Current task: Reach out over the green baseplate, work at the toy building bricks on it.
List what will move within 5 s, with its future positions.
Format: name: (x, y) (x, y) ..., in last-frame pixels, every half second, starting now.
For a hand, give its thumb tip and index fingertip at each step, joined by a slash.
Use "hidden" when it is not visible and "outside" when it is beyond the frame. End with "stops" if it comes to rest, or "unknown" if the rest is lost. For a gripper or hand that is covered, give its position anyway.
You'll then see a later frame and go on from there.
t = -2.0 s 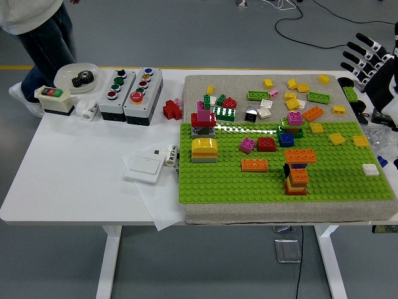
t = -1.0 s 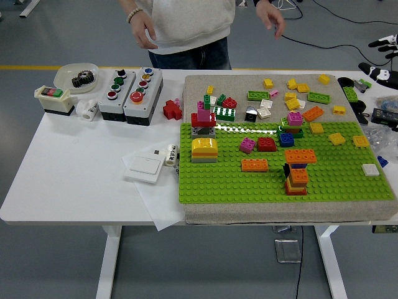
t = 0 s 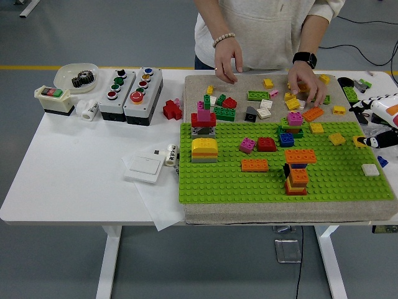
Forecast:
yellow square brick: (336, 139) (336, 139) (336, 139) (336, 139) (337, 142) (337, 151) (339, 157) stops
blue square brick: (286, 140) (286, 140) (286, 140) (299, 139) (310, 129) (290, 108) (274, 98) (255, 83) (239, 86) (238, 85) (239, 82)
white and black robot hand: (358, 140)/(349, 110) (351, 153)/(344, 136) (354, 153)/(348, 138) (352, 157)/(345, 141) (351, 157)/(343, 140) (353, 156)/(346, 139) (348, 156)/(341, 141) (337, 163)/(327, 136) (336, 168)/(325, 140) (339, 167)/(330, 144) (341, 168)/(333, 146)
human hand on the left: (240, 71)/(237, 81) (240, 75)/(239, 84) (281, 133)/(289, 144) (295, 133)/(301, 145) (305, 123)/(309, 136) (285, 99)/(285, 115) (271, 88)/(268, 105) (254, 75)/(252, 87) (239, 77)/(236, 88) (239, 78)/(236, 87) (239, 74)/(238, 85)
human hand on the right: (295, 93)/(308, 103) (328, 131)/(344, 131) (296, 108)/(313, 131) (297, 108)/(314, 128) (305, 118)/(322, 132) (321, 142)/(338, 147) (330, 153)/(347, 154) (299, 87)/(310, 95) (284, 77)/(298, 85) (270, 72)/(281, 80) (261, 71)/(266, 81)

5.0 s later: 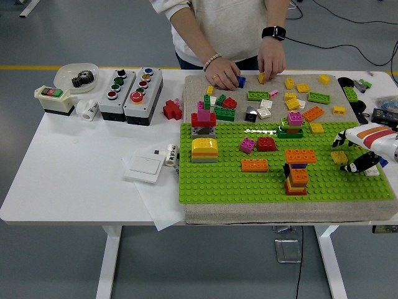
yellow square brick: (339, 157) (339, 157) (339, 157) (340, 158) (340, 160) (341, 160) (338, 155) (335, 137) (326, 128) (308, 139) (299, 151)
blue square brick: (239, 82) (239, 82) (246, 80) (246, 80) (246, 80) (246, 80) (246, 80) (246, 80) stops
yellow square brick: (262, 78) (254, 78) (254, 79) (254, 79) (254, 79) (254, 79) (254, 79) (253, 79) (252, 78) hidden hidden
white and black robot hand: (341, 168)/(333, 146) (338, 169)/(333, 149) (336, 170)/(333, 150) (336, 170)/(333, 151) (336, 169)/(336, 153) (336, 168)/(336, 153) (333, 161)/(334, 148) (330, 143)/(331, 129) (321, 135)/(321, 119) (304, 148)/(303, 131) (296, 160)/(294, 142)
human hand on the left: (239, 74)/(238, 85) (241, 75)/(240, 87) (244, 77)/(248, 87) (244, 76)/(248, 87) (244, 75)/(248, 87) (244, 73)/(248, 87) (246, 74)/(248, 87) (245, 74)/(248, 85) (245, 71)/(249, 83) (248, 70)/(252, 81) (255, 76)/(251, 82)
human hand on the right: (261, 71)/(266, 81) (252, 73)/(256, 85) (253, 74)/(256, 85) (252, 73)/(256, 85) (252, 73)/(256, 85) (252, 73)/(255, 86) stops

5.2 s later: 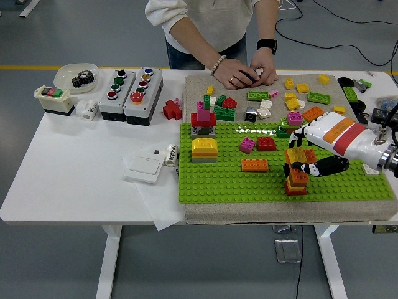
yellow square brick: (296, 156) (295, 150) (295, 150) (294, 147) (269, 185) stops
blue square brick: (248, 78) (248, 78) (248, 77) (248, 77) (234, 82) (239, 84) (243, 82) (251, 77) (254, 78) (249, 82) (248, 83)
yellow square brick: hidden (252, 81) (251, 81) (251, 82) (239, 78) (244, 80) (244, 82) hidden (259, 73) (254, 77) (253, 79)
white and black robot hand: (292, 165)/(290, 147) (292, 158)/(289, 141) (292, 158)/(290, 141) (296, 155)/(295, 138) (297, 152)/(295, 136) (300, 141)/(298, 124) (320, 128)/(320, 106) (340, 125)/(338, 100) (345, 125)/(344, 101) (349, 124)/(349, 100) (351, 124)/(352, 100)
human hand on the left: (258, 78)/(251, 83) (252, 78)/(246, 82) (254, 75)/(245, 82) (254, 78)/(246, 83) (231, 77)/(234, 90) (238, 78)/(238, 92) (243, 76)/(243, 91) (251, 71)/(252, 86) (254, 72)/(254, 86) (248, 76)/(247, 89) (247, 77)/(246, 90)
human hand on the right: (251, 71)/(252, 86) (251, 75)/(252, 86) (251, 73)/(250, 86) (251, 73)/(251, 87) (250, 77)/(257, 88) (251, 79)/(257, 89) (247, 74)/(256, 86) (252, 68)/(257, 81) (279, 65)/(287, 83) (316, 121)/(323, 134) (339, 130)/(345, 139)

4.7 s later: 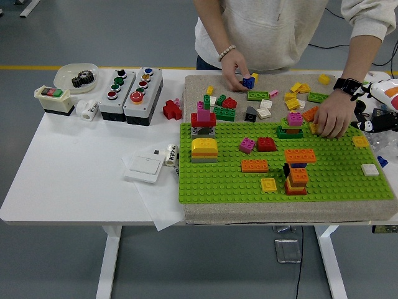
yellow square brick: (361, 141) (358, 138) (339, 157) (340, 159) stops
blue square brick: (248, 83) (248, 83) (247, 85) (247, 85) (249, 66) (244, 45) (236, 32) (234, 29) (234, 30) stops
yellow square brick: (254, 78) (253, 79) (253, 81) (253, 82) hidden (250, 39) (244, 31) stops
white and black robot hand: (351, 124)/(351, 100) (351, 124)/(352, 100) (351, 126)/(352, 102) (351, 137)/(349, 115) (352, 150)/(349, 130) (345, 160)/(342, 141) (341, 165)/(338, 144) (341, 168)/(337, 148) (340, 169)/(337, 150) (339, 170)/(338, 153) (339, 169)/(339, 154)
human hand on the left: (248, 77)/(246, 90) (247, 78)/(246, 90) (246, 79)/(244, 92) (246, 80)/(244, 93) (249, 62)/(252, 74) (246, 40)/(247, 54) (242, 28)/(239, 42) (237, 26)/(236, 39) (237, 27)/(237, 40) (237, 29)/(237, 41) (237, 31)/(236, 43)
human hand on the right: (315, 122)/(319, 133) (354, 135)/(363, 144) (338, 146)/(346, 158) (347, 127)/(360, 138) (274, 67)/(280, 81) (249, 35)/(252, 51) (242, 23)/(244, 41) stops

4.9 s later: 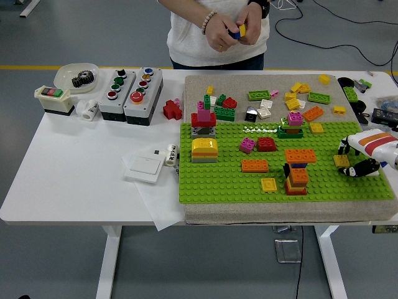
yellow square brick: (341, 161) (340, 159) (339, 156) (340, 143) (334, 133) (324, 127) (311, 138) (304, 147) (303, 150) (303, 152) (302, 153)
blue square brick: (234, 33) (235, 34) (234, 36) (235, 39) (234, 42) (232, 45) (219, 37) (225, 18) (234, 11) (229, 39) (224, 68)
yellow square brick: (242, 31) (242, 31) (241, 32) (243, 36) (242, 40) (239, 42) (245, 29) (245, 13) (241, 9) (236, 38) (231, 66)
white and black robot hand: (339, 169)/(339, 154) (337, 165)/(337, 152) (335, 161)/(337, 149) (335, 148)/(337, 135) (329, 138)/(331, 125) (320, 132)/(320, 119) (307, 143)/(307, 130) (300, 151)/(301, 138) (300, 155)/(300, 142) (299, 157)/(299, 144) (297, 158)/(296, 144)
human hand on the left: (237, 31)/(236, 42) (237, 32)/(236, 43) (236, 33)/(236, 45) (239, 32)/(237, 47) (238, 36)/(237, 51) (235, 41)/(235, 54) (218, 32)/(225, 45) (225, 12)/(234, 26) (236, 4)/(244, 18) (231, 34)/(235, 47) (225, 64)/(226, 76)
human hand on the right: (239, 24)/(241, 40) (239, 24)/(241, 41) (238, 25)/(241, 42) (241, 29)/(242, 45) (240, 33)/(242, 48) (238, 36)/(241, 50) (241, 22)/(241, 37) (245, 7)/(241, 24) (243, 3)/(241, 22) (248, 27)/(251, 45) (260, 57)/(267, 69)

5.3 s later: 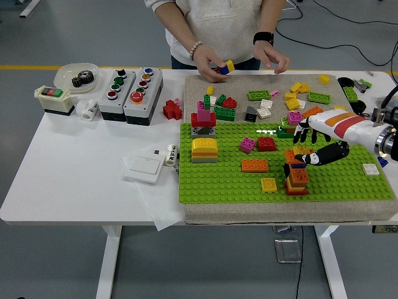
blue square brick: (223, 69) (231, 71) stops
yellow square brick: (229, 66) (239, 72) stops
white and black robot hand: (295, 157)/(294, 143) (290, 154)/(288, 136) (292, 162)/(291, 143) (298, 163)/(297, 146) (300, 164)/(301, 148) (297, 166)/(301, 151) (295, 166)/(301, 152) (296, 165)/(302, 151) (301, 161)/(302, 147) (298, 164)/(301, 150) (295, 166)/(300, 151)
human hand on the left: (223, 65)/(226, 77) (235, 65)/(236, 79) stops
human hand on the right: (269, 66)/(277, 72) (249, 83)/(265, 93) (246, 87)/(263, 100) stops

